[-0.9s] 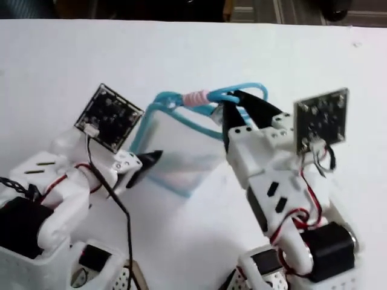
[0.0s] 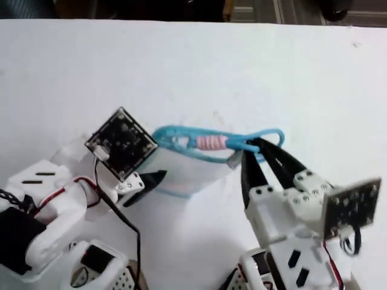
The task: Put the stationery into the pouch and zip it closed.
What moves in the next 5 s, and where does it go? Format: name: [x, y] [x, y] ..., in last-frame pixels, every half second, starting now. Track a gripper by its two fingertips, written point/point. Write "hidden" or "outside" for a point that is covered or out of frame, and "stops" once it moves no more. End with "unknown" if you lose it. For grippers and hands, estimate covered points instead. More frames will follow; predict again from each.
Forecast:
clear pouch with blue trim: [183, 161] [174, 172] [164, 176] [155, 178] [157, 173] [164, 162] [156, 155] [131, 124] [106, 94] [133, 125] [173, 173]
left gripper: [167, 171]/[119, 138] [175, 175]/[137, 143] [182, 171]/[167, 159] [167, 169]/[162, 165] [169, 163]/[164, 160] [165, 159]/[161, 156] [156, 148]/[152, 145] [140, 113]/[135, 110] [123, 77]/[119, 75] [141, 103]/[119, 98] [164, 141]/[115, 133]
right gripper: [247, 143]/[254, 138] [260, 150]/[267, 148] [259, 136]/[266, 133] [259, 86]/[266, 81] [275, 33]/[281, 28] [302, 41]/[308, 37] [296, 50]/[305, 45] [255, 93]/[280, 80] [213, 136]/[255, 114] [231, 161]/[267, 147] [233, 165]/[261, 155]

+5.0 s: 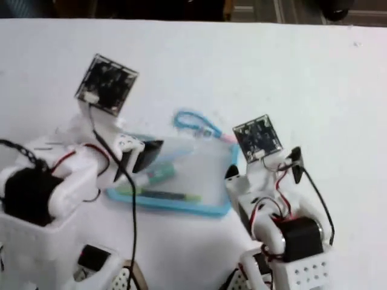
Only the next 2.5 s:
left gripper: [164, 141]/[115, 133] [112, 144]/[86, 141] [107, 170]/[97, 168] [105, 183]/[99, 181] stops
right gripper: [233, 165]/[261, 155] [229, 167]/[252, 158] [230, 178]/[240, 174] [236, 196]/[242, 193] [242, 201]/[248, 199] [247, 201]/[254, 200]

